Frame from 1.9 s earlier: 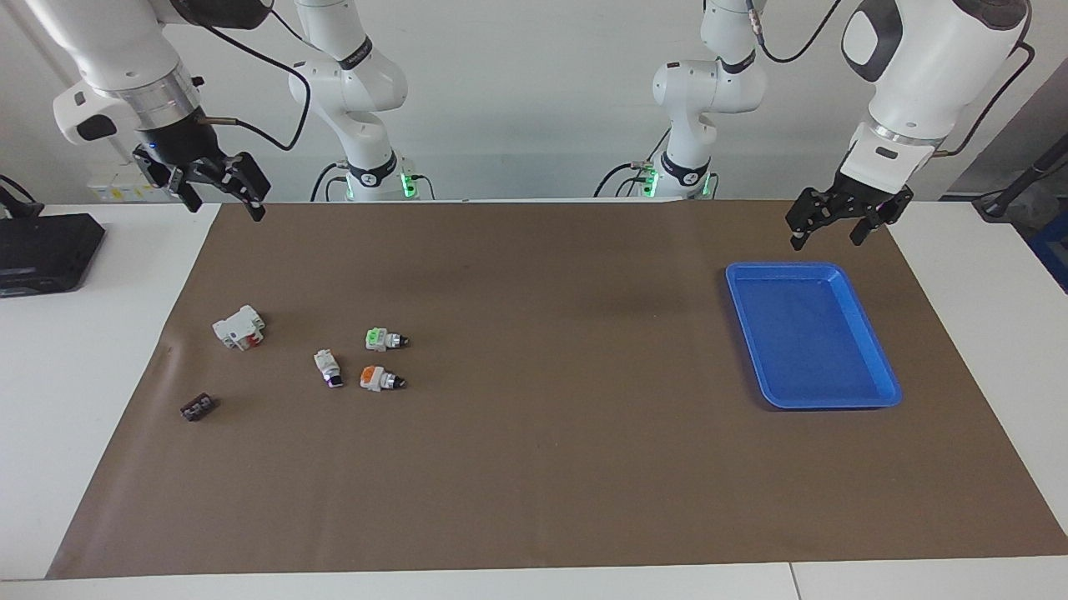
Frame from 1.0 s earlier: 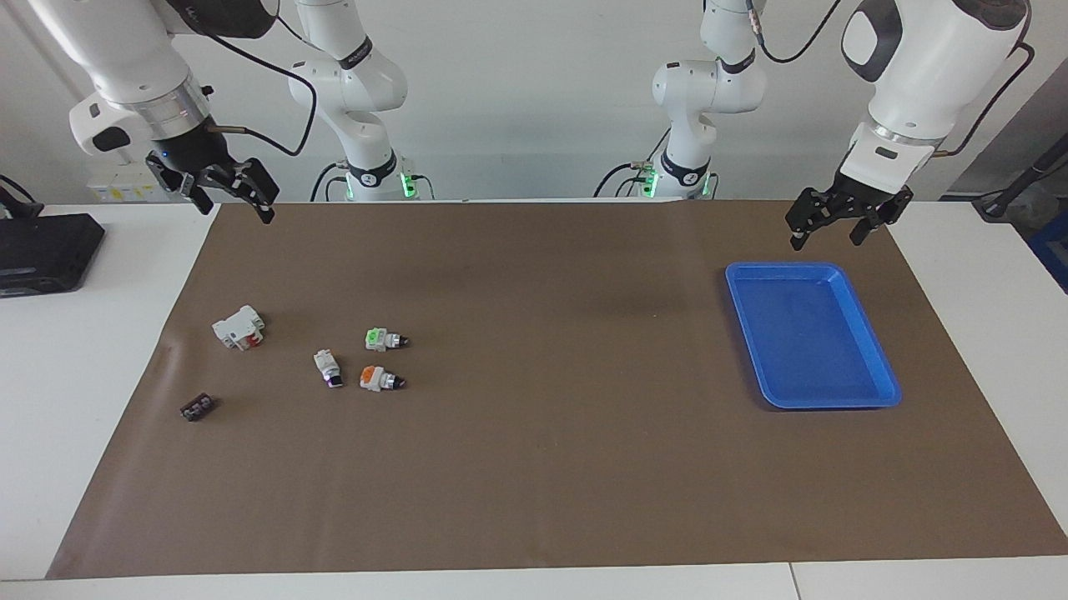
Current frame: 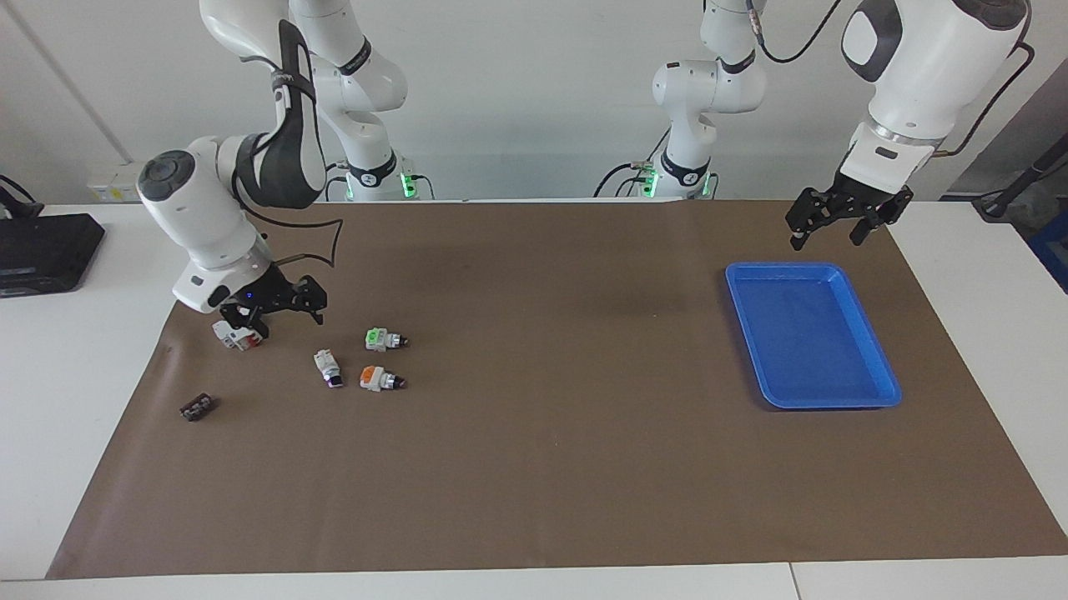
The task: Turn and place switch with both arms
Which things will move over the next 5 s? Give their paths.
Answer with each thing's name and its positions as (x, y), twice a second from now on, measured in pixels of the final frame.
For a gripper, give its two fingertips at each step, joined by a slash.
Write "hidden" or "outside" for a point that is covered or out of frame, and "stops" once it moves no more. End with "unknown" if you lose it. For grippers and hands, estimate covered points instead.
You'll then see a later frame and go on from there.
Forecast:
white switch with green base and dark knob: (329, 368) (329, 368) (329, 368) (329, 368) (352, 366) (399, 347) (501, 308) (576, 280) (622, 257) (632, 250) (631, 251)
robot's left gripper: (799, 245)/(855, 240) (799, 245)/(855, 240) (799, 245)/(855, 240) (799, 245)/(855, 240) (799, 245)/(855, 240) (799, 245)/(855, 240) (799, 245)/(855, 240) (798, 245)/(854, 240) (778, 244)/(832, 243) (733, 234)/(775, 247) (686, 228)/(723, 249)
robot's right gripper: (281, 350)/(329, 334) (302, 370)/(347, 351) (306, 371)/(348, 353) (318, 369)/(339, 360) (348, 374)/(361, 362) (399, 354)/(408, 339) (508, 320)/(510, 305) (580, 295)/(584, 281) (615, 278)/(619, 264) (626, 272)/(630, 258) (626, 273)/(630, 259)

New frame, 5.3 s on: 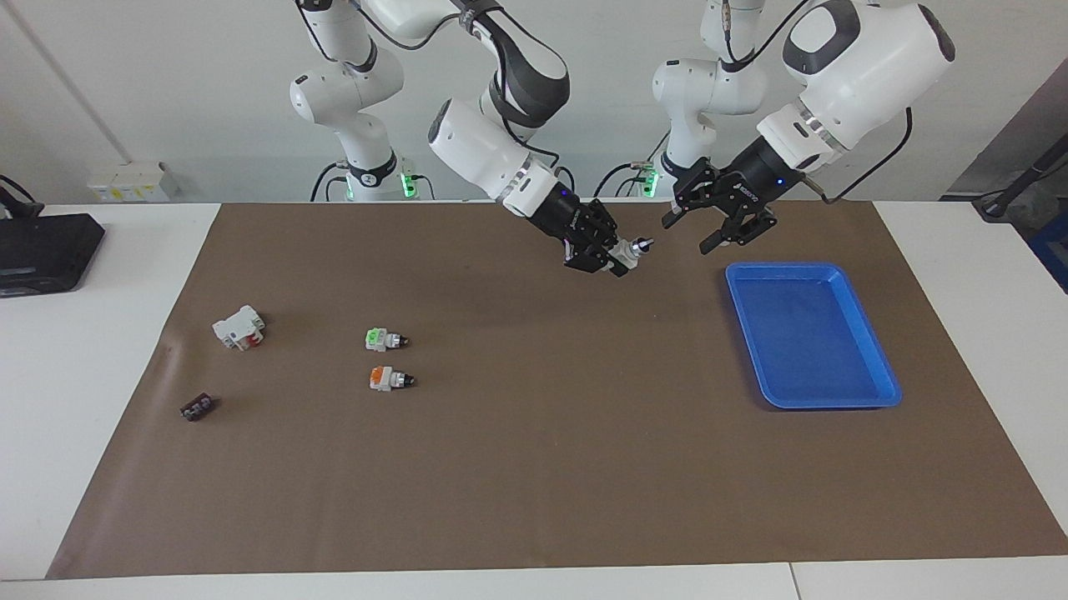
robot's left gripper: (668, 226)/(703, 249) (652, 227)/(675, 245) (639, 235)/(658, 251) (642, 240)/(653, 249) (645, 242)/(653, 248) stops

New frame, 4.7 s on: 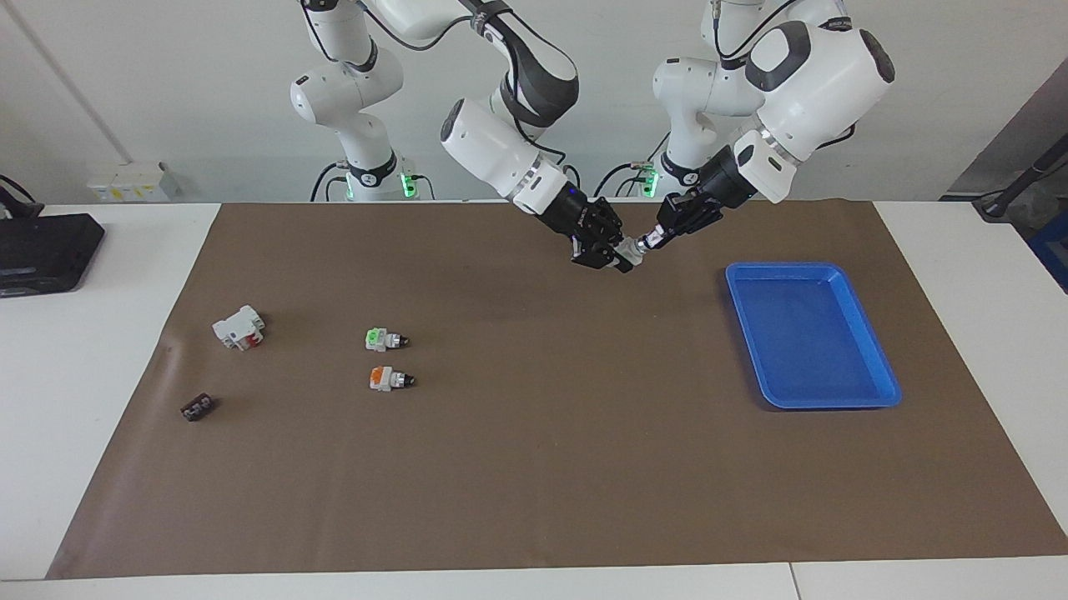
white switch with green base and dark knob: (632, 250) (632, 250) (631, 252) (631, 252) (626, 252) (628, 256) (751, 287) (816, 297) (834, 318) (848, 327) (848, 330)
robot's left gripper: (651, 244)/(655, 244) (652, 245)/(655, 244) (651, 247)/(652, 244) (651, 247)/(652, 244) (642, 245)/(643, 242) (660, 255)/(661, 252) (776, 279)/(777, 275) (841, 282)/(844, 280) (858, 313)/(861, 311) (864, 318)/(868, 316) (861, 323)/(868, 319)
robot's right gripper: (630, 270)/(634, 257) (630, 270)/(634, 257) (627, 272)/(632, 259) (627, 272)/(631, 259) (625, 275)/(638, 244) (618, 276)/(636, 237) (559, 278)/(583, 239) (430, 340)/(462, 305) (315, 361)/(362, 327) (266, 338)/(326, 314) (222, 279)/(285, 268)

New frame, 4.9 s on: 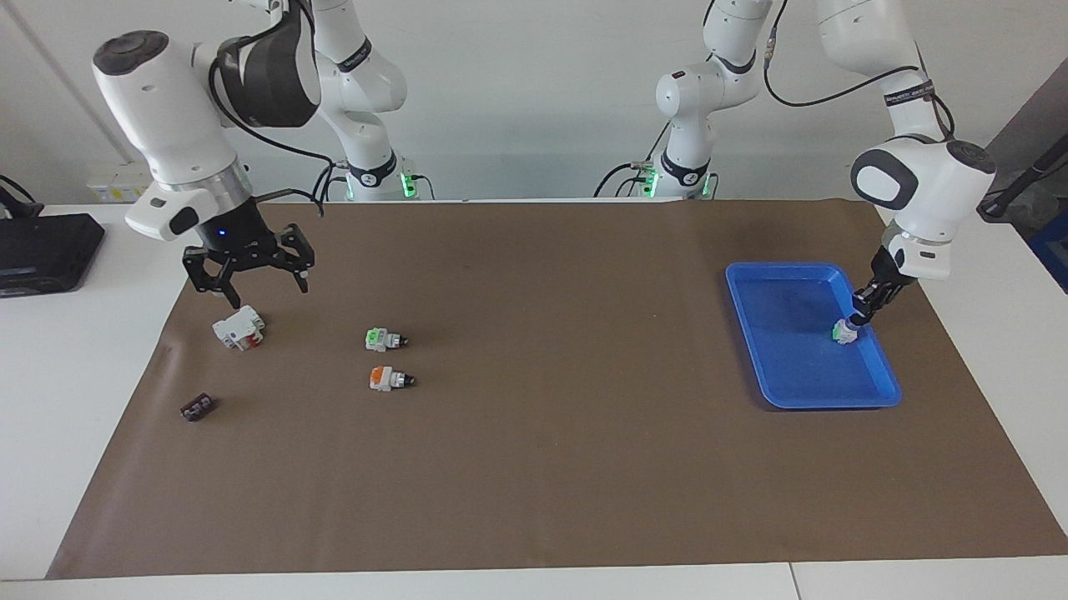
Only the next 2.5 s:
robot's left gripper: (862, 322)/(867, 320) (873, 328)/(895, 318) (832, 335)/(864, 331) (813, 289)/(850, 288) (818, 219)/(858, 218) (824, 202)/(882, 201)
robot's right gripper: (225, 285)/(288, 273) (172, 245)/(233, 243) (158, 216)/(218, 220) (165, 213)/(223, 218) (169, 208)/(228, 215) (195, 190)/(257, 197)

